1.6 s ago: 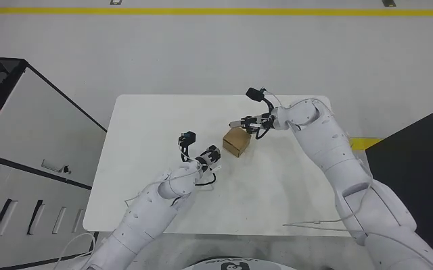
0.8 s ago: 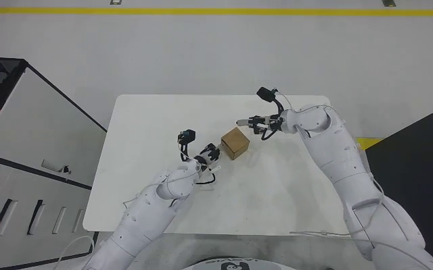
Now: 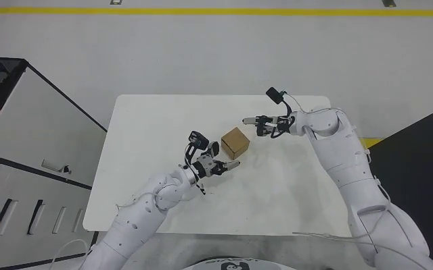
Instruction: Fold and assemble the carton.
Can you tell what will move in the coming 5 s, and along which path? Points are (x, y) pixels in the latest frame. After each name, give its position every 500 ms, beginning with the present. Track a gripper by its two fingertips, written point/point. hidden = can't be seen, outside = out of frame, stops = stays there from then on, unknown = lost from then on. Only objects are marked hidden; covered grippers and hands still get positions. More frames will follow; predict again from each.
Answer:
brown cardboard carton: (235, 143) (235, 143) (235, 143) (235, 143) (235, 143) (235, 143) (235, 142) (235, 141) (235, 137) (231, 142) (223, 140)
robot's left gripper: (217, 144)/(240, 164) (220, 141)/(240, 167) (219, 138)/(240, 166) (217, 136)/(238, 166) (213, 133)/(236, 161) (215, 131)/(238, 157) (217, 131)/(240, 155) (221, 132)/(242, 154) (226, 131)/(239, 145) (221, 133)/(231, 153) (221, 134)/(230, 156)

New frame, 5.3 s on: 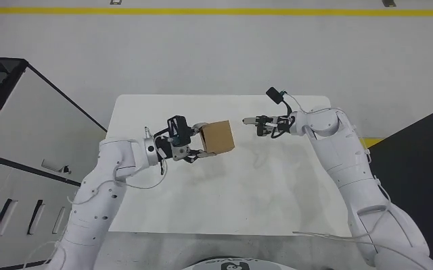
brown cardboard carton: (217, 138) (222, 136) (220, 124) (223, 127) (230, 117) (237, 107) (236, 93) (237, 114) (235, 110) (239, 107) (243, 104)
robot's left gripper: (209, 126)/(216, 152) (213, 122)/(219, 152) (209, 103)/(216, 143) (213, 105)/(218, 146) (215, 99)/(222, 146) (224, 79)/(233, 134) (218, 76)/(236, 125) (225, 88)/(232, 139) (223, 87)/(228, 135) (235, 87)/(234, 129) (253, 101)/(236, 122)

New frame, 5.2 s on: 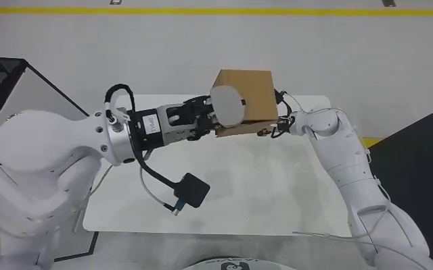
brown cardboard carton: (244, 103) (226, 111) (214, 103) (211, 101) (209, 101) (210, 102) (210, 102) (209, 100) (206, 96) (201, 92) (192, 88)
robot's left gripper: (244, 104)/(229, 121) (217, 102)/(216, 136) (206, 89)/(213, 128) (196, 83)/(210, 124) (200, 88)/(207, 124) (199, 82)/(211, 122) (198, 88)/(213, 127) (194, 86)/(210, 121) (195, 92)/(208, 114) (191, 89)/(188, 93) (194, 94)/(182, 90)

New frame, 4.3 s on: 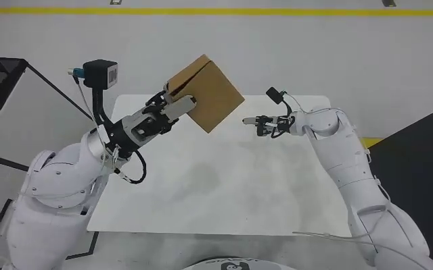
brown cardboard carton: (204, 93) (195, 90) (187, 86) (189, 95) (207, 122) (204, 133) (194, 146) (189, 143) (195, 132) (209, 123) (208, 117)
robot's left gripper: (191, 87)/(195, 98) (193, 92)/(186, 93) (194, 101)/(164, 82) (190, 102)/(155, 78) (198, 111)/(195, 128) (200, 118)/(186, 142) (194, 128)/(166, 159) (188, 126)/(152, 158) (197, 114)/(189, 138) (194, 105)/(202, 132) (196, 101)/(206, 142)

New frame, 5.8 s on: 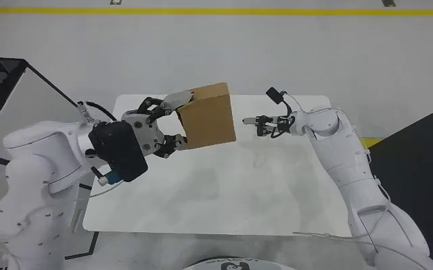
brown cardboard carton: (205, 115) (207, 113) (198, 111) (194, 105) (194, 106) (199, 115) (202, 119) (205, 124) (202, 129) (204, 125) (204, 123)
robot's left gripper: (194, 95)/(205, 138) (195, 96)/(205, 135) (190, 110)/(191, 128) (186, 102)/(191, 121) (188, 111)/(191, 120) (193, 127)/(195, 117) (196, 138)/(197, 117) (198, 147)/(197, 119) (194, 155)/(191, 119) (197, 142)/(197, 123) (198, 134)/(195, 124)

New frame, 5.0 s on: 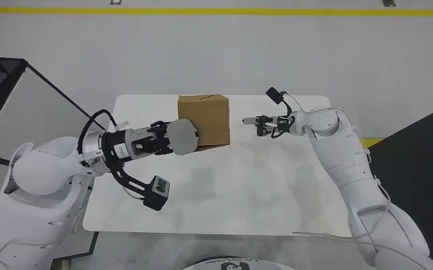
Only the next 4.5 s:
brown cardboard carton: (204, 123) (199, 109) (198, 113) (194, 117) (193, 127) (192, 136) (190, 126) (193, 119) (195, 116) (193, 107)
robot's left gripper: (198, 134)/(195, 124) (194, 114)/(193, 123) (192, 106)/(197, 135) (180, 98)/(194, 134) (188, 109)/(200, 149) (180, 118)/(192, 167) (175, 110)/(189, 155) (174, 98)/(192, 136) (185, 100)/(199, 133) (178, 94)/(192, 114)

